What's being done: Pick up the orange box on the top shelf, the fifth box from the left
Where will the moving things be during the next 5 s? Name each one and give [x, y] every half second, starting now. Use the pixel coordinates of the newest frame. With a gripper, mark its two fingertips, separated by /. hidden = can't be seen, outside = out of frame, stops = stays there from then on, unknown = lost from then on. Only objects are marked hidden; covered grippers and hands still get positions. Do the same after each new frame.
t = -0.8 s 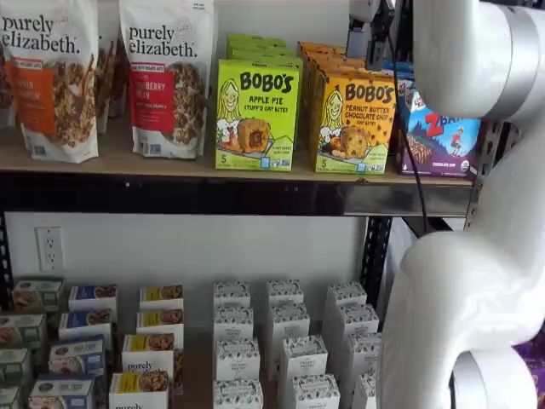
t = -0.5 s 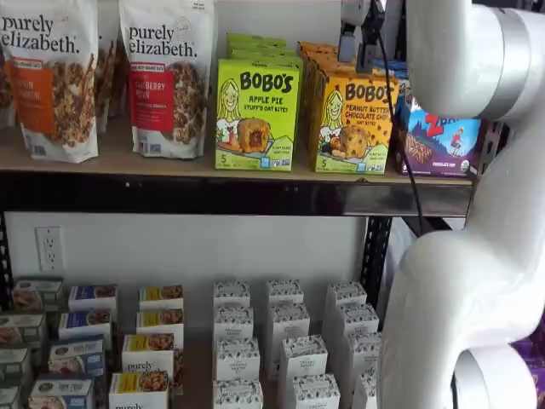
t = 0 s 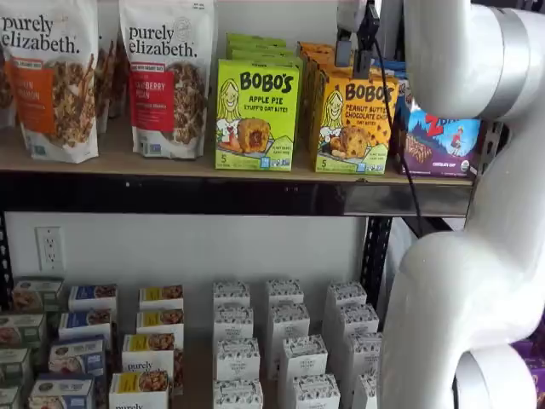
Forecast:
robot gripper: [360, 78]/[341, 66] [368, 87]/[349, 70] [366, 92]/[346, 72] [363, 97]/[344, 75] [363, 103]/[344, 79] [365, 108]/[347, 84] [367, 109]/[350, 86] [367, 108]/[352, 87] [365, 105]/[356, 92] stops

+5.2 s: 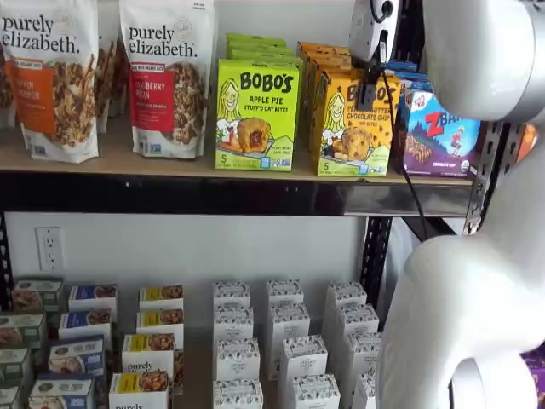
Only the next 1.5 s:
orange Bobo's oat bites box: [357, 123] [358, 115] [371, 104] [397, 102]
robot gripper: [366, 105]/[359, 95] [366, 101]/[359, 92] [383, 89]/[376, 80] [411, 86]/[402, 78]

